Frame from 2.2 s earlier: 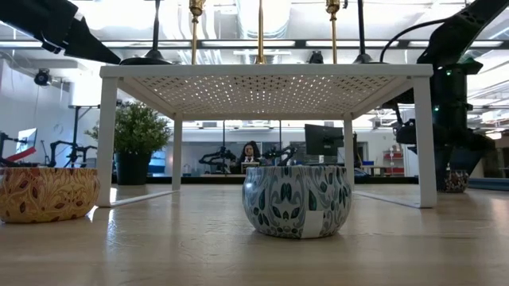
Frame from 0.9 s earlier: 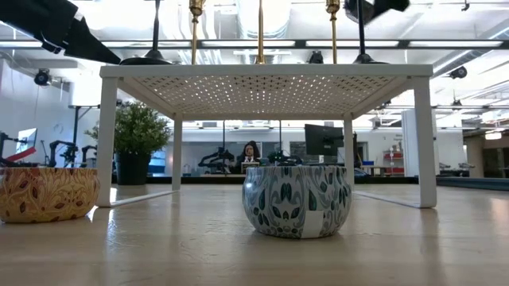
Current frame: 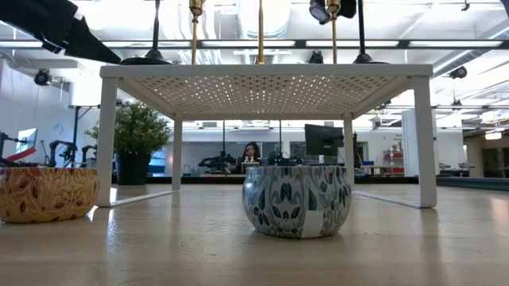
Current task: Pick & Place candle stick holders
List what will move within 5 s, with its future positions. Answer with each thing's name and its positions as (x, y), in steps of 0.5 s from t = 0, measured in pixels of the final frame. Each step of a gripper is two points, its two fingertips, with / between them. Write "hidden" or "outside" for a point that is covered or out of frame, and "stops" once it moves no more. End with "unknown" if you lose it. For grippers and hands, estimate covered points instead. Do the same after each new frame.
dark floral candle tin: (328, 7) hidden hidden hidden (284, 7) (285, 11) (285, 12) (283, 19) (282, 25) (282, 38) (282, 44)
robot's right gripper: (317, 7)/(320, 25) outside outside outside/(277, 2) outside/(278, 27) (286, 3)/(277, 28) (286, 9)/(277, 30) (286, 18)/(275, 38) (284, 26)/(273, 45) (284, 40)/(273, 58) (285, 44)/(274, 62)

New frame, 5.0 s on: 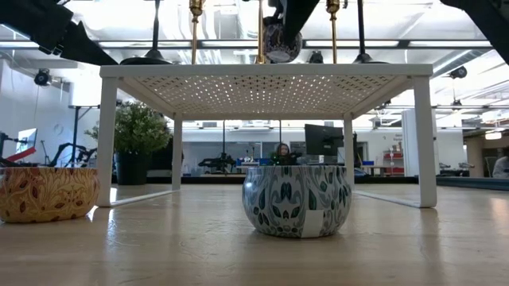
dark floral candle tin: (282, 44) (282, 61) (281, 70) hidden hidden hidden hidden hidden hidden hidden hidden
robot's right gripper: (285, 44)/(274, 62) (287, 63)/(275, 79) (286, 73)/(273, 87) (284, 83)/(270, 96) (279, 82)/(264, 95) (275, 82)/(261, 95) (271, 82)/(258, 94) (272, 81)/(258, 93) (273, 81)/(259, 94) (272, 79)/(256, 94) (278, 80)/(264, 95)

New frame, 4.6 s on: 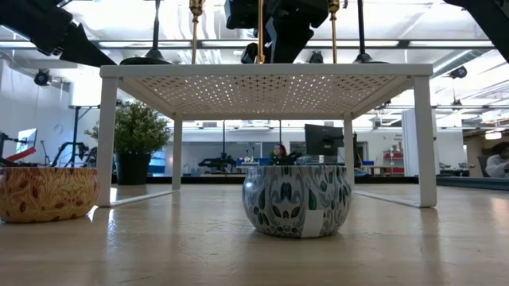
robot's right gripper: (272, 79)/(256, 94) (279, 80)/(265, 95) (275, 75)/(259, 92) (269, 66)/(255, 81) (274, 51)/(260, 70) (280, 33)/(266, 51) (285, 22)/(273, 35) (282, 21)/(273, 24) outside outside outside

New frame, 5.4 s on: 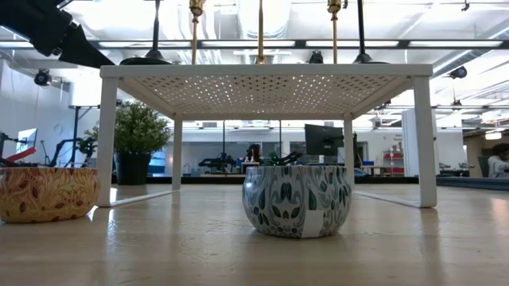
blue leaf-patterned candle tin: (297, 201) (297, 201) (297, 201) (297, 201) (297, 201) (297, 201) (297, 201) (297, 201) (297, 201) (295, 200) (285, 197)
robot's right gripper: outside outside outside outside outside/(290, 38) (261, 40)/(295, 81) (253, 76)/(304, 121) (258, 95)/(315, 136) (284, 36)/(321, 106) (278, 51)/(352, 116) (237, 109)/(321, 157)

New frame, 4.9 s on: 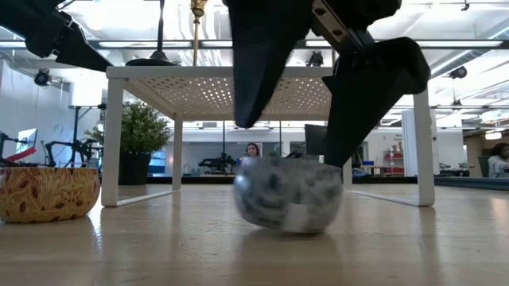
blue leaf-patterned candle tin: (289, 195) (270, 201) (266, 202) (263, 202) (263, 202) (270, 185) (300, 101) hidden hidden hidden hidden
robot's right gripper: (242, 103)/(324, 154) (243, 97)/(319, 142) (219, 124)/(299, 163) (197, 162)/(283, 193) (197, 197)/(278, 216) (218, 203)/(277, 215) (258, 147)/(307, 169) outside outside outside outside

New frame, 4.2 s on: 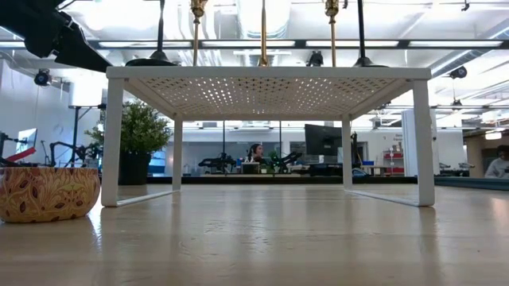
blue leaf-patterned candle tin: hidden hidden hidden (313, 0) (310, 1) (304, 5) (300, 10) (300, 14) (300, 18) (300, 28) (301, 33)
robot's right gripper: outside outside outside outside/(309, 2) outside/(306, 7) outside/(298, 18) (300, 10)/(295, 29) (299, 12)/(294, 31) (301, 17)/(294, 37) (300, 28)/(294, 46) (302, 34)/(295, 53)

